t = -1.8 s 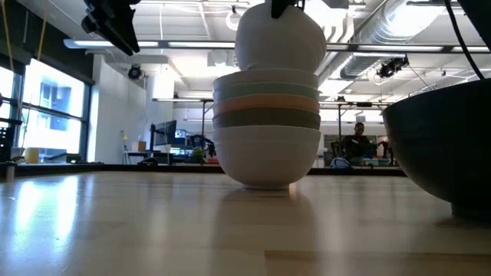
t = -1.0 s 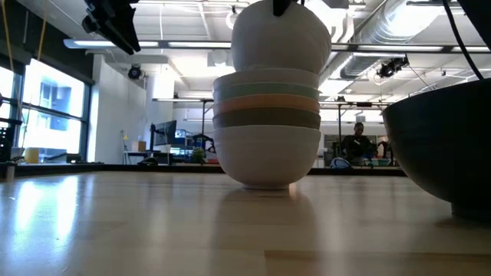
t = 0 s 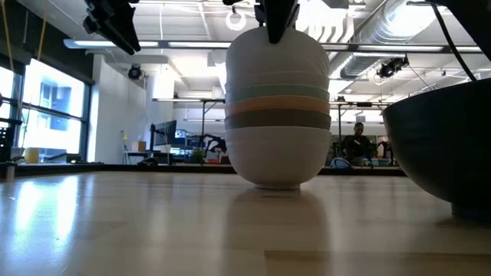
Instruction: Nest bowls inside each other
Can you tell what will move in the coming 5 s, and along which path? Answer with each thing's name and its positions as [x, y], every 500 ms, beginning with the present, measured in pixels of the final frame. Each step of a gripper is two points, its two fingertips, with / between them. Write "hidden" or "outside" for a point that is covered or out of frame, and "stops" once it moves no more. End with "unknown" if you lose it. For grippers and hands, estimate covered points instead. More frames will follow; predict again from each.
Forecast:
off-white bowl: [278, 67] [276, 84] [277, 85] [275, 82] [274, 82] [275, 82] [275, 83] [275, 86] stops
robot's left gripper: [134, 55]/[139, 52] [135, 55]/[140, 51] [135, 55]/[140, 51] [135, 55]/[140, 51] [135, 55]/[140, 50] [135, 54]/[140, 50] [135, 54]/[140, 50] [135, 54]/[140, 50] [135, 54]/[140, 50] [135, 54]/[139, 49] [153, 38]/[155, 30]
robot's right gripper: [276, 44]/[276, 44] [270, 67]/[270, 67] [284, 75]/[284, 75] [275, 53]/[277, 67] [269, 41]/[273, 57] [273, 44]/[273, 46] [273, 44]/[273, 44] [273, 44]/[273, 44] [268, 42]/[268, 44] [278, 3]/[280, 20] outside

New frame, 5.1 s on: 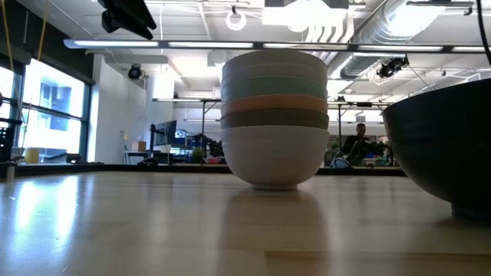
black bowl: [472, 147] [472, 147] [472, 147] [472, 147] [472, 147] [472, 147] [472, 147] [474, 139] [480, 99] [485, 67] hidden
robot's left gripper: [153, 38]/[155, 30] [152, 39]/[156, 30] [154, 37]/[158, 27] [154, 37]/[158, 27] [154, 37]/[158, 27] [154, 37]/[158, 27] [154, 37]/[159, 27] [154, 37]/[159, 27] [154, 37]/[159, 27] [154, 37]/[159, 27] [167, 33]/[172, 23]
robot's right gripper: outside outside/[409, 8] [489, 16]/[480, 38] outside outside outside outside outside outside outside outside

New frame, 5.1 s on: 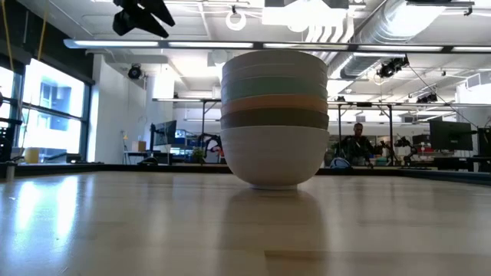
black bowl: hidden [374, 0] [348, 2] [328, 9] [315, 19] [306, 27] [283, 23] [278, 27] [277, 30] [275, 41] [281, 52]
robot's left gripper: [168, 36]/[173, 26] [175, 35]/[180, 25] [175, 35]/[180, 25] [175, 36]/[179, 26] [172, 38]/[177, 30] [162, 47]/[167, 41] [158, 50]/[163, 44] stops
robot's right gripper: outside outside outside [333, 23]/[333, 23] [322, 43]/[322, 43] [315, 55]/[315, 55] [291, 48]/[291, 48] [291, 58]/[291, 58] [291, 57]/[291, 57] [289, 67]/[289, 67] [289, 68]/[289, 68]

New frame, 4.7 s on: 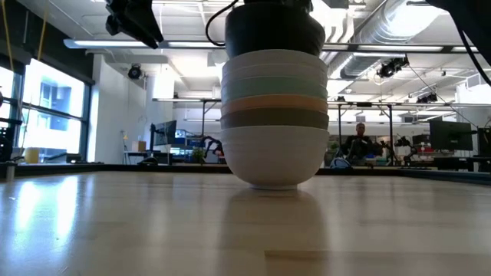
off-white bowl: [275, 87] [285, 86] [295, 85] stops
black bowl: [275, 44] [285, 57] [295, 71] [295, 75] stops
white bowl: [275, 156] [285, 156] [295, 156] stops
olive bowl: [275, 140] [285, 139] [295, 139] stops
orange bowl: [275, 127] [285, 127] [295, 126] stops
mint green bowl: [275, 111] [285, 110] [295, 109] stops
pale pink bowl: [275, 100] [285, 99] [295, 97] stops
robot's left gripper: [158, 48]/[162, 42] [158, 48]/[162, 42] [157, 48]/[162, 42] [158, 48]/[163, 41] [159, 45]/[164, 38] [172, 34]/[177, 25] [171, 34]/[176, 25] [171, 34]/[176, 25] [171, 34]/[176, 26] [173, 32]/[177, 23] outside
robot's right gripper: [289, 67]/[289, 67] [297, 79]/[297, 79] [306, 84]/[306, 84] [304, 79]/[307, 86] [301, 74]/[304, 81] [294, 54]/[297, 63] [300, 60]/[301, 64] [299, 62]/[299, 62] [299, 68]/[299, 68] [297, 61]/[297, 61] [284, 3]/[284, 3]

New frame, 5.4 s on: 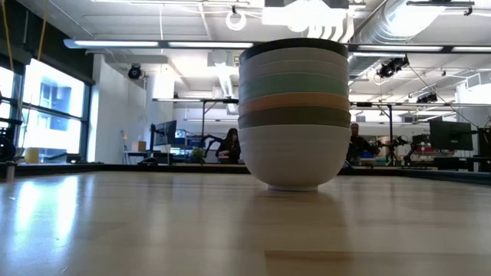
robot's left gripper: outside outside outside outside [152, 17]/[150, 4] [149, 42]/[146, 32] [139, 41]/[136, 32] [135, 60]/[132, 52] [134, 69]/[130, 62] [135, 55]/[131, 49] [133, 49]/[127, 42]
robot's right gripper: outside outside outside outside outside/[372, 9] [380, 19]/[373, 31] [400, 26]/[392, 37] [394, 50]/[387, 59] [392, 56]/[385, 64] [389, 58]/[383, 65] [395, 48]/[387, 55]

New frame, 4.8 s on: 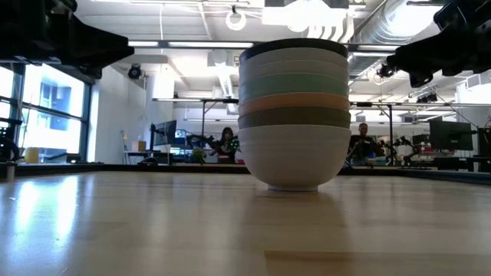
robot's left gripper: [134, 50]/[128, 43] [133, 49]/[127, 41] [130, 44]/[120, 34] [134, 57]/[130, 47] [133, 50]/[127, 41] stops
robot's right gripper: [394, 53]/[386, 61] [395, 47]/[387, 54] [399, 45]/[390, 54] [404, 40]/[393, 49] [390, 42]/[384, 51] [390, 48]/[383, 56] stops

